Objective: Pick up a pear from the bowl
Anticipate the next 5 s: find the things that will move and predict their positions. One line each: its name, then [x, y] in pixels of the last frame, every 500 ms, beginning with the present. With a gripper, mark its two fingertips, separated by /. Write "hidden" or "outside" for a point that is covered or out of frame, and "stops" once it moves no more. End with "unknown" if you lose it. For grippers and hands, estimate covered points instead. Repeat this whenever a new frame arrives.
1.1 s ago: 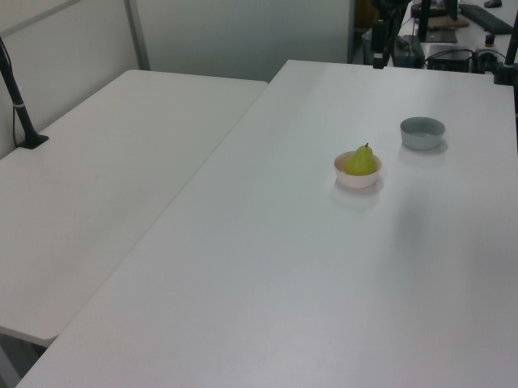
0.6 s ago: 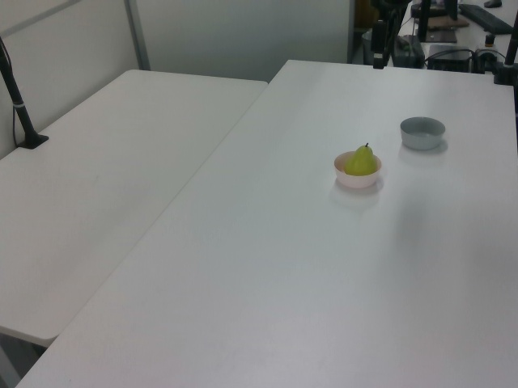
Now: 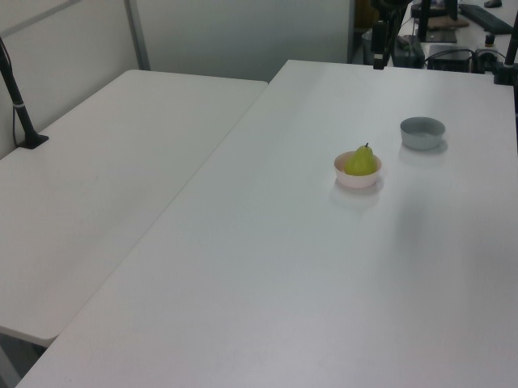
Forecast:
green pear: [361, 162] [361, 162] [361, 162] [361, 162] [361, 162] [361, 162] [360, 160] [359, 155] [363, 128] [367, 100] [373, 79]
gripper: [388, 53]/[379, 69] [386, 62]/[377, 78] [373, 92]/[368, 109] [367, 125]/[365, 142] [363, 145]/[361, 162] [361, 151]/[360, 168] [360, 157]/[359, 172] [358, 151]/[357, 166] [365, 107]/[363, 120] [367, 89]/[364, 101] [375, 73]/[371, 85]

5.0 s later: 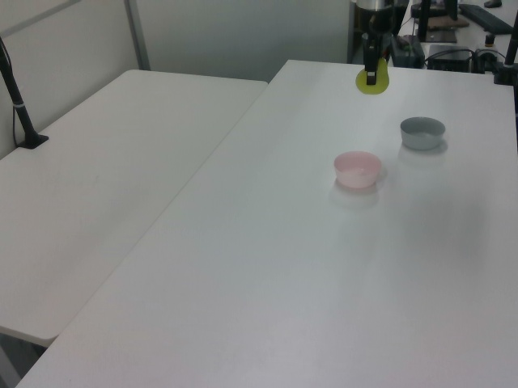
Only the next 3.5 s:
green pear: [373, 78] [372, 89] [374, 116] [370, 129] stops
gripper: [375, 73]/[371, 85] [375, 83]/[371, 95] [376, 110]/[372, 122] [373, 123]/[369, 135] [373, 119]/[367, 135] [362, 99]/[355, 116] [365, 78]/[357, 96] [378, 64]/[368, 82]

